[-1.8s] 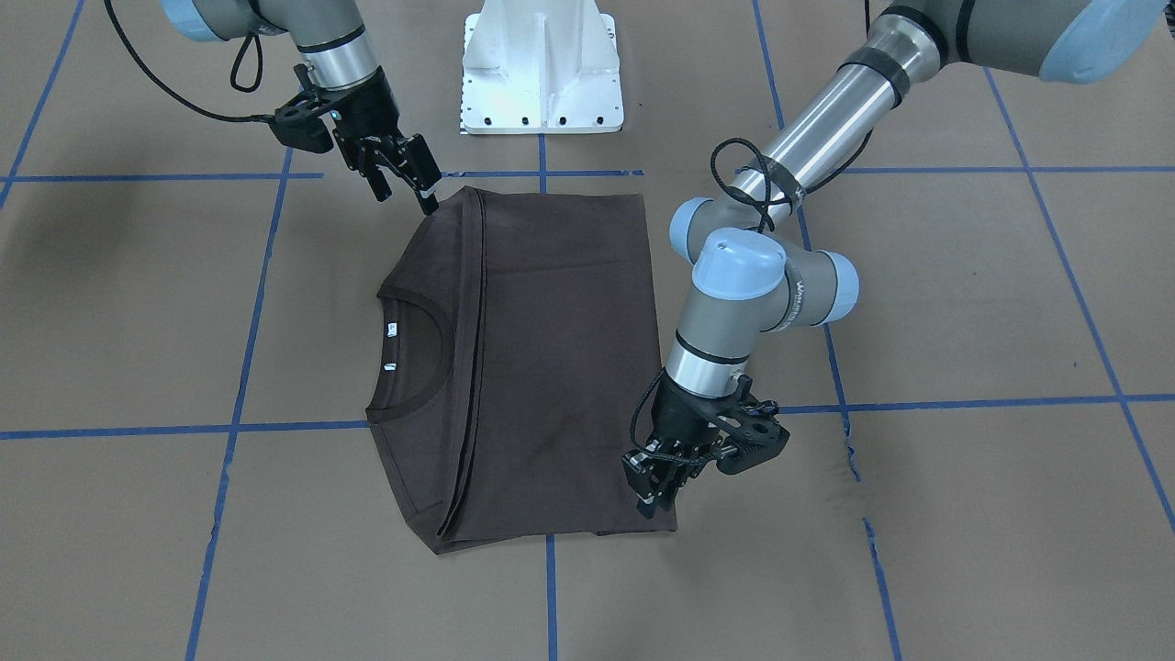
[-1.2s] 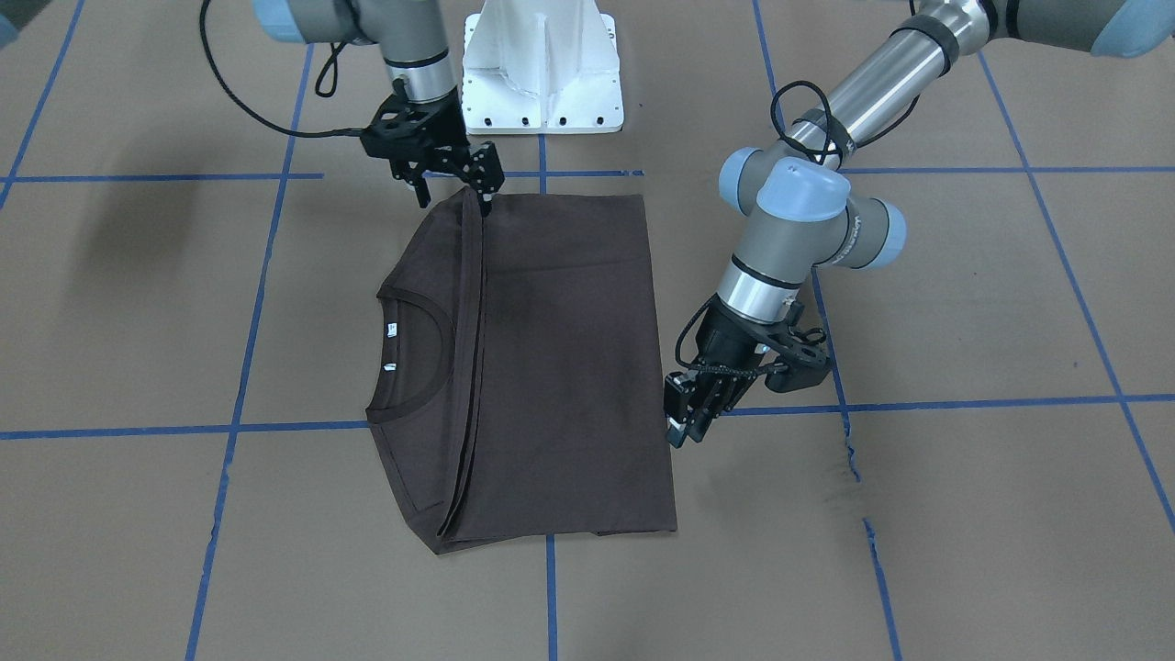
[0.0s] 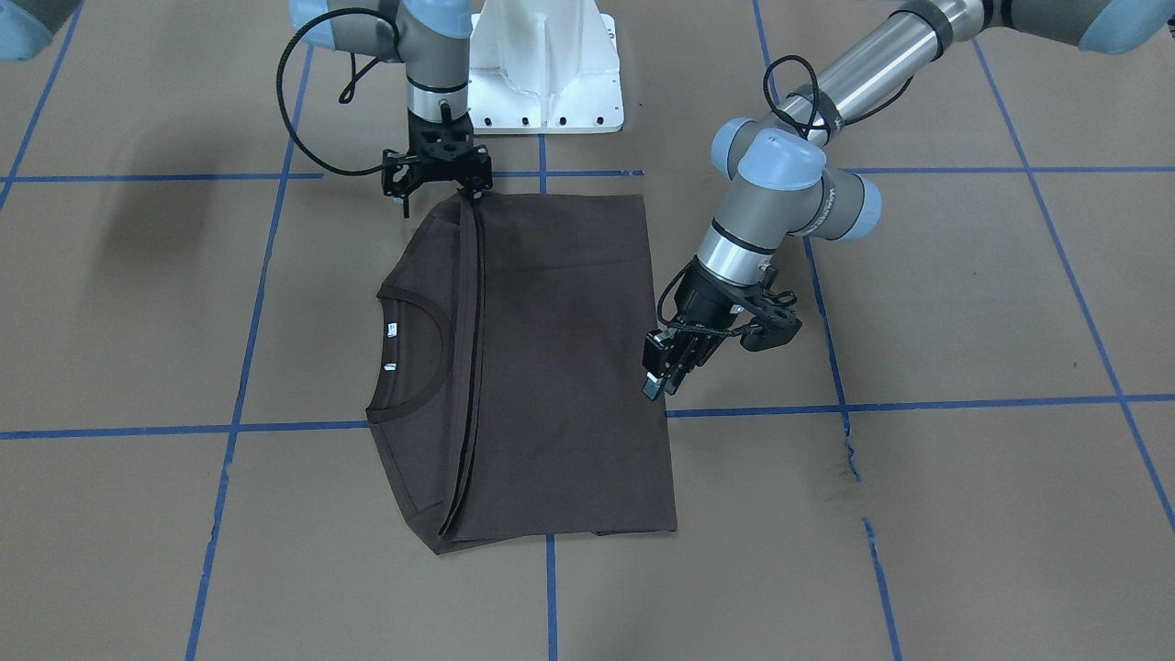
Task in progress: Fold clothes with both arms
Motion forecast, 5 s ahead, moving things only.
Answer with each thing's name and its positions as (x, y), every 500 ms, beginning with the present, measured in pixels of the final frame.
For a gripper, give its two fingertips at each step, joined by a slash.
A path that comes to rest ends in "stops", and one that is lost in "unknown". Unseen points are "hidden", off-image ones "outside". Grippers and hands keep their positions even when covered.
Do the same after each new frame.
robot's right gripper: (468, 214)/(410, 219) (405, 216)/(345, 219) (466, 209)/(409, 202) (490, 212)/(445, 195) (472, 221)/(440, 208) (463, 226)/(431, 211) (461, 225)/(430, 211) (459, 225)/(430, 211) (460, 223)/(434, 211) (452, 219)/(445, 216) (446, 210)/(445, 210)

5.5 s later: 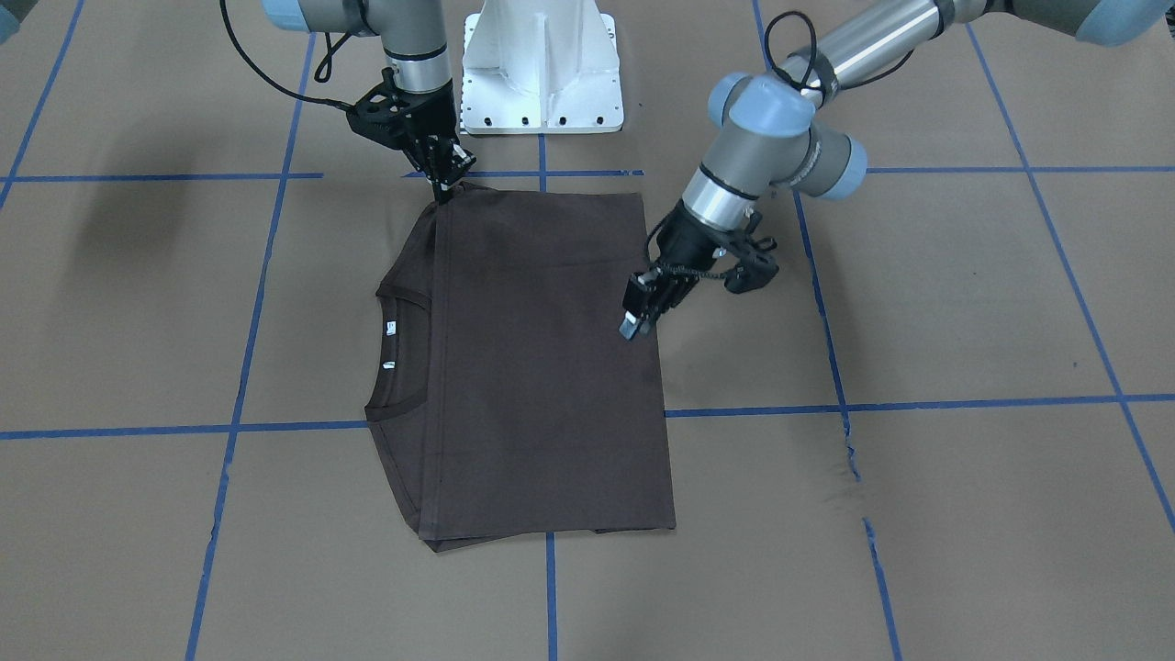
dark brown T-shirt: (529, 360) (529, 360) (529, 360) (529, 360) (529, 360) (529, 359) (529, 358) (527, 342) (526, 318) (525, 338) (524, 373)
robot's left gripper: (640, 332)/(626, 337) (645, 236)/(632, 239) (650, 211)/(635, 216) (646, 201)/(630, 206) (645, 200)/(629, 204) (640, 201)/(629, 204) (626, 190)/(625, 190) (617, 150)/(616, 150) (611, 135)/(611, 135) (619, 189)/(619, 189) (635, 301)/(635, 301)
robot's right gripper: (446, 205)/(445, 205) (445, 202)/(444, 202) (444, 203)/(443, 202) (444, 202)/(444, 202) (445, 202)/(444, 202) (446, 202)/(445, 201) (446, 200)/(445, 200) (446, 172)/(445, 172) (438, 166)/(437, 165) (437, 229)/(436, 229) (440, 315)/(439, 314)

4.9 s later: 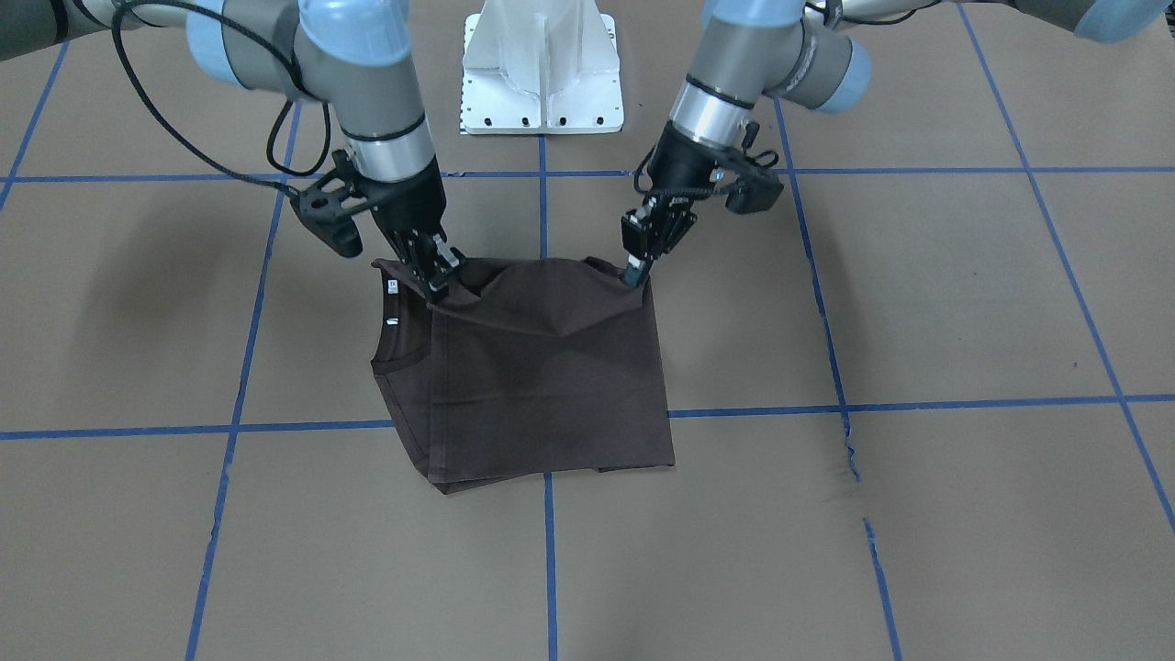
dark brown T-shirt: (525, 369) (517, 404) stops
robot's left gripper: (633, 286)/(632, 287) (698, 444)/(687, 449) (757, 447)/(713, 466) (827, 400)/(772, 402) (1140, 358)/(1064, 340) outside outside outside outside stops
robot's right gripper: (438, 302)/(437, 301) (428, 487)/(425, 485) (369, 557)/(324, 528) (229, 529)/(159, 511) outside outside outside outside outside outside outside

